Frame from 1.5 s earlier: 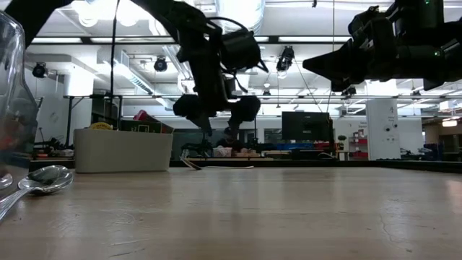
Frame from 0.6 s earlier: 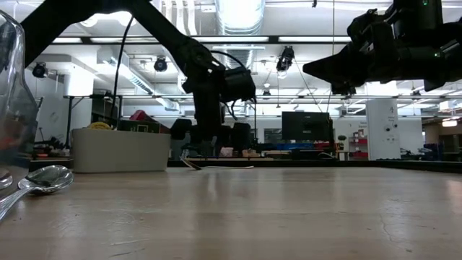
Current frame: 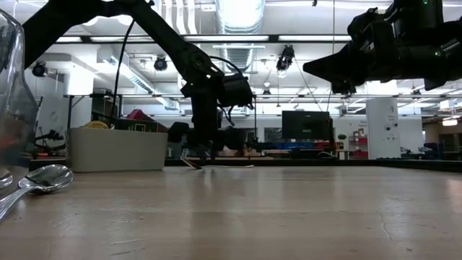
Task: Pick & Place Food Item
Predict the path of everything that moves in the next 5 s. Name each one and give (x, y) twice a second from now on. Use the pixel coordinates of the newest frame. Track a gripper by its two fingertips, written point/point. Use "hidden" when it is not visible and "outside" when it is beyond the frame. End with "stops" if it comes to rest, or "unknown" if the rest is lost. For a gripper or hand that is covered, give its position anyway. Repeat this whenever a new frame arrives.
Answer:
copper-colored spoon: (214, 166) (224, 166) (233, 167) (247, 167) (266, 168) (266, 168) (274, 168) (292, 168) (301, 168) stops
robot's left gripper: (205, 161)/(212, 162) (210, 168)/(217, 168) (225, 173)/(234, 173) (246, 173)/(255, 172) (287, 165)/(295, 163) (284, 151)/(291, 149) (260, 171)/(268, 170) (283, 177)/(290, 175) (294, 174)/(301, 174) (258, 106)/(265, 104) (191, 31)/(195, 26)

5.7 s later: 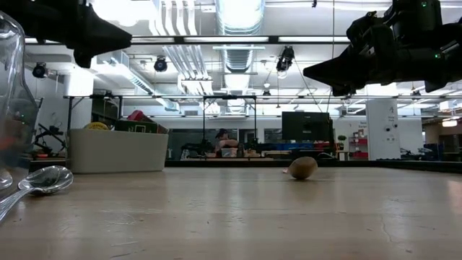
robot's left gripper: (131, 42)/(132, 36) (130, 55)/(130, 50) (126, 92)/(127, 87) (123, 108)/(123, 105) stops
robot's right gripper: (304, 73)/(304, 73) (304, 73)/(304, 73) (304, 73)/(304, 73) (304, 73)/(303, 73) (304, 73)/(303, 73) (304, 73)/(303, 73) (304, 73)/(304, 73) (289, 66)/(289, 67) (273, 74)/(273, 75) (287, 115)/(288, 115) (299, 112)/(302, 124)

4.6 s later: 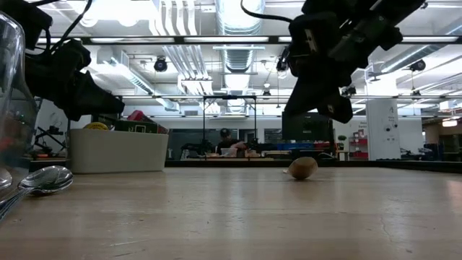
copper-colored spoon: (302, 168) (302, 168) (302, 168) (302, 168) (301, 168) (299, 167) (296, 160) (294, 138) (307, 86) (360, 36) (406, 11)
robot's right gripper: (287, 113)/(288, 115) (300, 111)/(302, 122) (307, 131)/(303, 131) (304, 157)/(300, 152) (309, 172)/(305, 166) (308, 179)/(304, 171) (300, 169)/(300, 168) (295, 138)/(295, 138) (290, 74)/(290, 74) outside outside

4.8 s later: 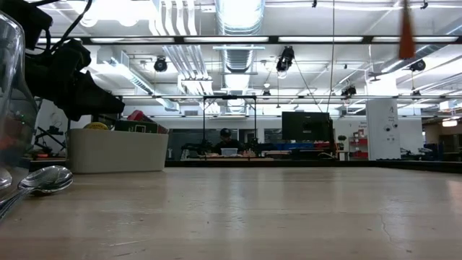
robot's right gripper: outside outside outside outside outside outside outside outside outside (297, 33)/(288, 40) (288, 20)/(282, 27)

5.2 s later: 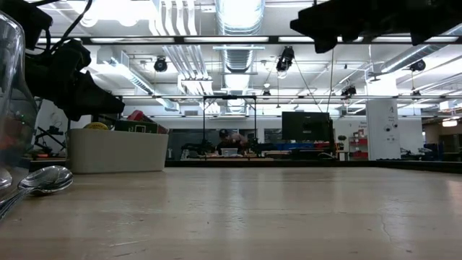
silver spoon: (35, 188) (35, 188) (35, 188) (35, 188) (35, 188) (35, 188) (35, 188) (35, 188) (35, 188) (35, 188) (71, 160)
robot's left gripper: (122, 109)/(123, 106) (122, 109)/(123, 106) (122, 109)/(123, 106) (123, 107)/(125, 100) (133, 64)/(136, 57) (134, 62)/(144, 57) (116, 62)/(134, 61) (108, 81)/(143, 78) (52, 128)/(71, 119) (54, 159)/(64, 148) (40, 181)/(50, 171)
robot's right gripper: (297, 17)/(290, 25) (299, 24)/(292, 32) (299, 24)/(292, 32) (299, 25)/(292, 32) (299, 25)/(292, 33) (299, 26)/(292, 34) stops

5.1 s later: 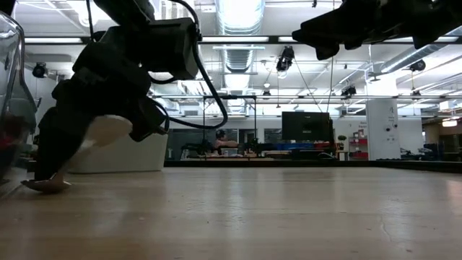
silver spoon: (78, 155) (39, 201) (39, 201) (39, 202) (39, 204) (40, 203) (48, 187) (139, 182) (231, 176) (323, 170) (378, 174)
robot's left gripper: (40, 181)/(50, 170) (50, 170)/(62, 158) (46, 162)/(58, 149) (57, 167)/(67, 158) (42, 187)/(55, 176) (44, 183)/(48, 177) (67, 179)/(68, 179) (145, 166)/(145, 166) (215, 145)/(215, 145) (275, 136)/(275, 136) (312, 147)/(312, 147)

